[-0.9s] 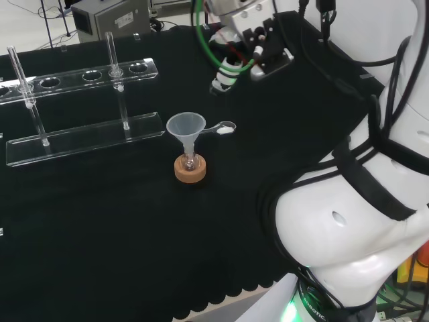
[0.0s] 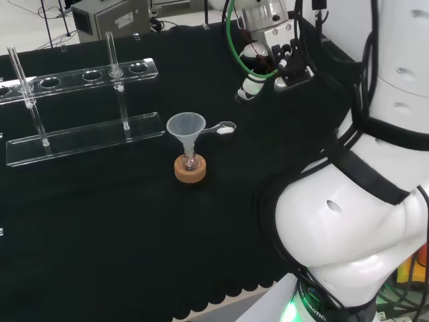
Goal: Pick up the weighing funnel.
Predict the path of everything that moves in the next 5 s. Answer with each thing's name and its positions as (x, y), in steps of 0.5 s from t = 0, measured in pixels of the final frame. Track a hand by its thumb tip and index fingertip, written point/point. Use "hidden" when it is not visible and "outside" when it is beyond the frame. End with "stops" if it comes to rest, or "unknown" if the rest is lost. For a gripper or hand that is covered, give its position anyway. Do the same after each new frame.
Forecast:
robot hand: (239, 99)/(271, 85) (231, 116)/(260, 102) (226, 128)/(251, 114) (223, 133)/(247, 120) (222, 136)/(244, 123) (221, 137)/(240, 124) (221, 138)/(235, 124) (222, 138)/(232, 123) (223, 138)/(229, 123) stops

